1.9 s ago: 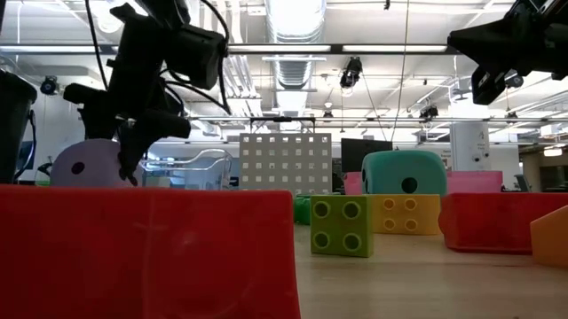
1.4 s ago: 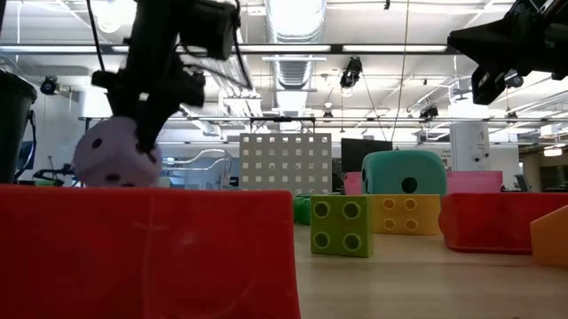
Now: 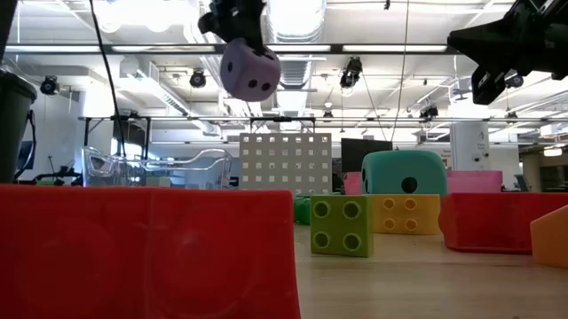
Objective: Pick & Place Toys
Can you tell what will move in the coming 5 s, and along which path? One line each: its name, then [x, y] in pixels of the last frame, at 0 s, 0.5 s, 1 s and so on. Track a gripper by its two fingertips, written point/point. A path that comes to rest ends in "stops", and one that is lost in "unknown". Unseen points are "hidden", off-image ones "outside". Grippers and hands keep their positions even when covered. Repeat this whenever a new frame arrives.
purple foam die: [250, 70] [284, 79] [287, 116] [283, 137] [281, 150] [281, 153] hidden hidden hidden hidden hidden
robot's left gripper: [250, 60]/[261, 56] [282, 71]/[292, 66] [288, 107]/[295, 106] [282, 127]/[289, 125] [284, 142]/[290, 140] [287, 145]/[293, 141] [279, 164]/[286, 161] [281, 164]/[287, 160] [280, 165]/[297, 157] [289, 150]/[302, 143] [285, 148]/[293, 143]

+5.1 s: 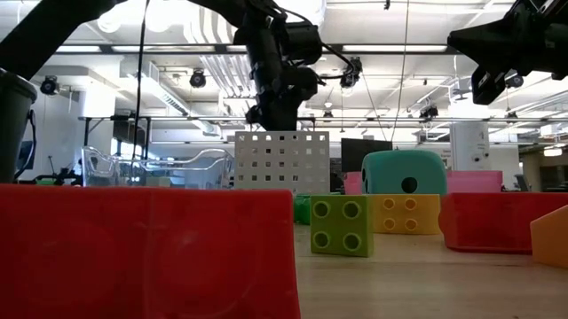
robot's left gripper: [283, 147]/[290, 143] [284, 128]/[287, 124] [288, 99]/[291, 95] [275, 85]/[280, 81] [213, 109]/[232, 107] [180, 165]/[213, 176] [209, 176]/[247, 181] [202, 192]/[241, 200] [198, 216]/[234, 224] [205, 215]/[224, 220] [189, 139]/[205, 135]

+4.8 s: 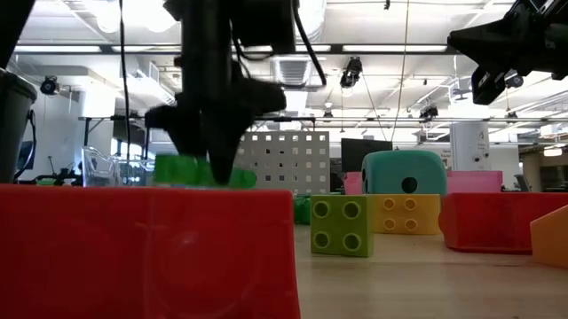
green toy block: [203, 173] [185, 84] [193, 110] [198, 128] [192, 146] [191, 158] [198, 162] [191, 168] [185, 174] [182, 184] [181, 189]
robot's left gripper: [200, 180]/[217, 180] [188, 97]/[203, 92] [191, 117]/[204, 117] [197, 137]/[210, 137] [180, 154]/[193, 156] [200, 160]/[213, 161] [191, 169]/[205, 169] [189, 174]/[204, 174] [179, 179]/[195, 178] [178, 193]/[193, 193] [176, 194]/[192, 194]

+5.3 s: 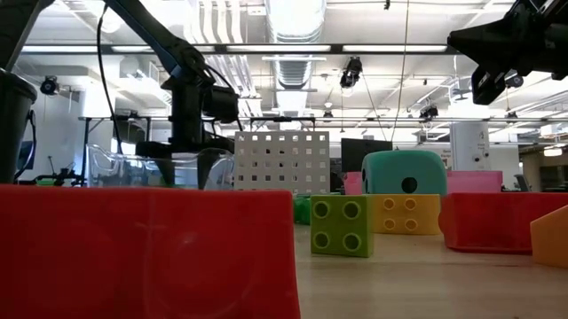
robot's left gripper: [171, 194]/[199, 194] [168, 188]/[204, 187] [183, 155]/[213, 147] [179, 145]/[197, 135] [162, 139]/[173, 127] [144, 128]/[137, 116] [108, 164]/[96, 153] [94, 206]/[84, 206] [147, 207]/[145, 206] [183, 183]/[177, 179] [202, 155]/[195, 149]

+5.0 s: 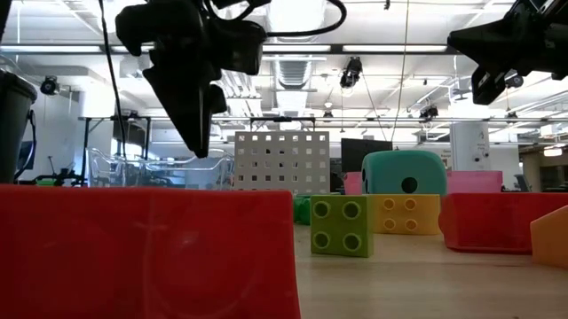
robot's left gripper: [202, 155]/[195, 149] [200, 159]/[184, 151] [200, 160]/[174, 153] [188, 173]/[149, 182] [181, 194]/[133, 207] [198, 195]/[161, 211] [188, 209]/[145, 227] [183, 211]/[155, 223] [205, 190]/[197, 192] [193, 193]/[191, 194] [193, 191]/[181, 200]

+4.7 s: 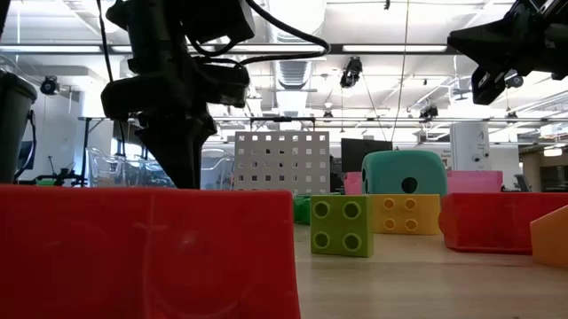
playing card box: hidden hidden hidden hidden hidden [174, 186] [195, 165] [248, 105] [264, 79] [280, 52] [293, 28]
robot's left gripper: [194, 193]/[188, 195] [186, 197]/[171, 212] [174, 215]/[155, 229] [169, 223]/[147, 233] [172, 222]/[152, 228] [187, 191]/[172, 188] [202, 175]/[192, 162] [253, 130]/[245, 92] [273, 107]/[267, 57] [297, 70]/[290, 5] [299, 54]/outside
robot's right gripper: [449, 38]/[448, 40] [449, 38]/[448, 40] [449, 38]/[448, 40] [449, 38]/[448, 40] [449, 38]/[448, 40] [449, 38]/[448, 40] [451, 27]/[450, 29] [453, 25]/[451, 27] [459, 18]/[452, 27] outside/[415, 20] outside

